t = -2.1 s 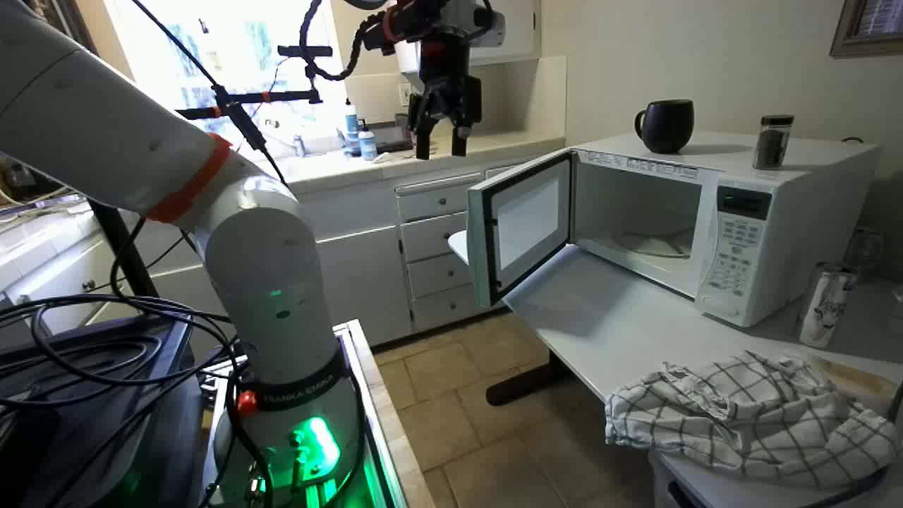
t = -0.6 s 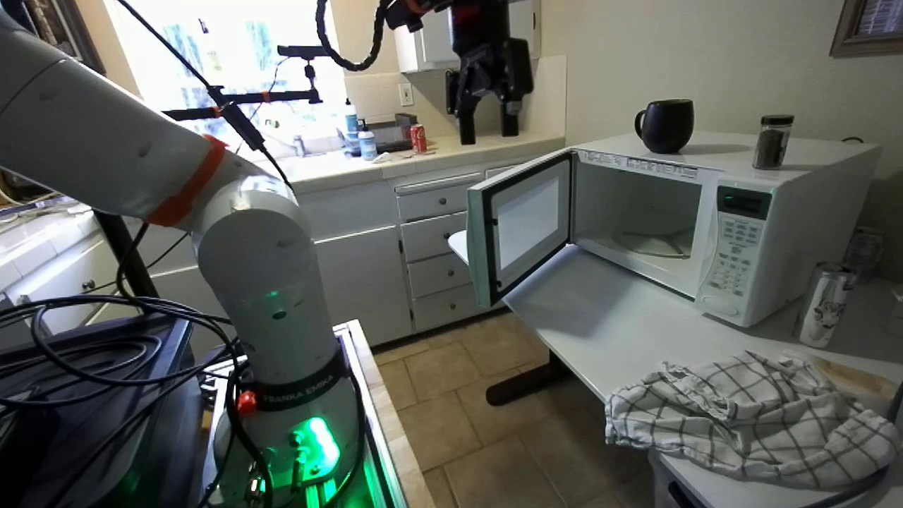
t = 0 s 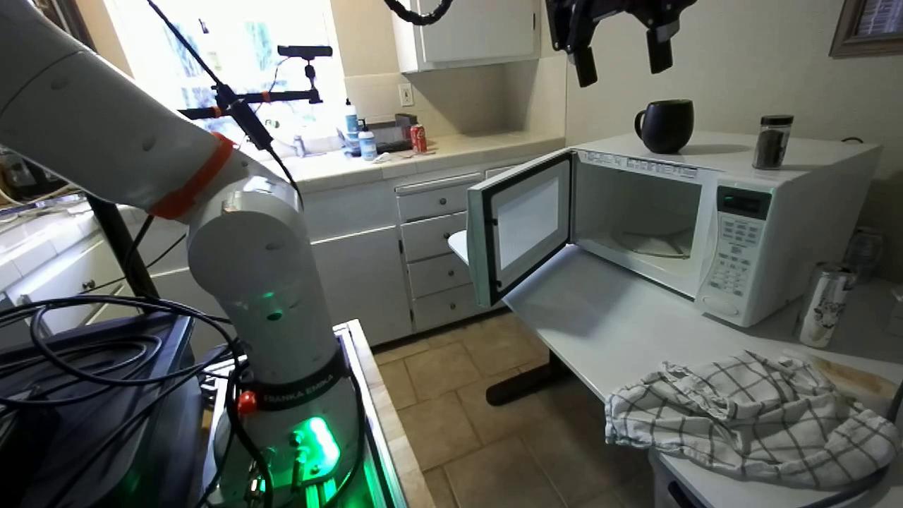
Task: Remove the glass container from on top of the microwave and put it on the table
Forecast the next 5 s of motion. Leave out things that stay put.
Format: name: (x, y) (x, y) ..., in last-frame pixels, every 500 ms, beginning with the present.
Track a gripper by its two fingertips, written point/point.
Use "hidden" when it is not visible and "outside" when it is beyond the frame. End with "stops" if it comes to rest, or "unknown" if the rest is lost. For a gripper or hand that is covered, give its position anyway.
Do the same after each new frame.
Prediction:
gripper: (664, 70)/(594, 85) (666, 71)/(596, 86) (693, 44)/(623, 61) (744, 32)/(675, 46) (777, 8)/(705, 22) (779, 8)/(706, 22) (802, 67)/(731, 72) (790, 97)/(728, 96) (804, 95)/(740, 99) (803, 112)/(741, 114) (801, 124)/(744, 124)

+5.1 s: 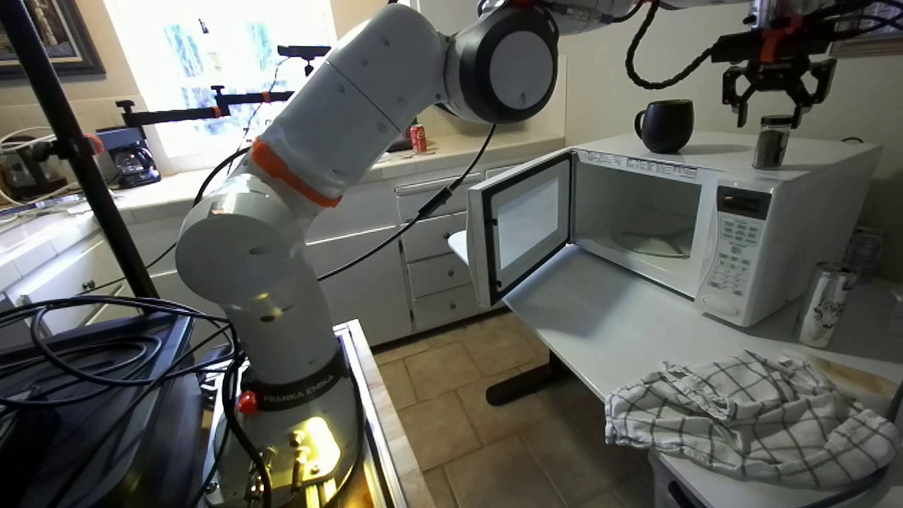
glass spice jar with dark lid: (772, 143) (770, 140) (799, 107) (885, 86) (886, 152) (887, 203) (886, 214) hidden hidden hidden hidden
gripper: (798, 126)/(746, 126) (789, 134)/(758, 134) (819, 88)/(783, 90) outside/(882, 67) outside outside/(889, 168) outside outside outside outside outside

